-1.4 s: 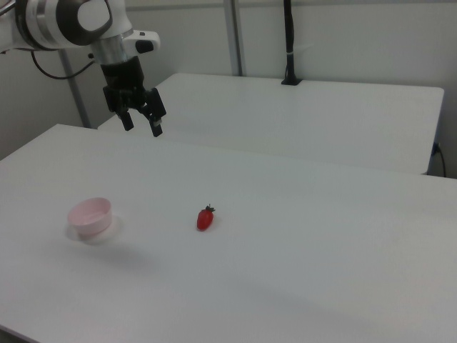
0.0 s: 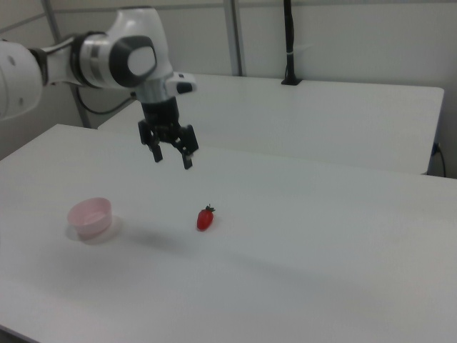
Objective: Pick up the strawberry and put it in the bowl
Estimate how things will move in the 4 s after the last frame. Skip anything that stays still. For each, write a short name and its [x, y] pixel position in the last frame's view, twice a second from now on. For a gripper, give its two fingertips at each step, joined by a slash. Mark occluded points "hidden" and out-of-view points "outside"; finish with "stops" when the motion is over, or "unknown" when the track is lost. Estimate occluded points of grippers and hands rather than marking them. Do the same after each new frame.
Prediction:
red strawberry: [205, 218] [205, 218] [193, 214] [171, 208] [149, 201] [118, 202] [91, 209] [91, 213] [92, 218]
gripper: [189, 168]/[162, 162] [206, 195]/[182, 188] [219, 215]/[196, 209] [217, 222]/[204, 218] [189, 212]/[176, 210] [121, 200]/[108, 200] [96, 211]/[83, 211] [96, 192]/[71, 191] [134, 151]/[108, 148]

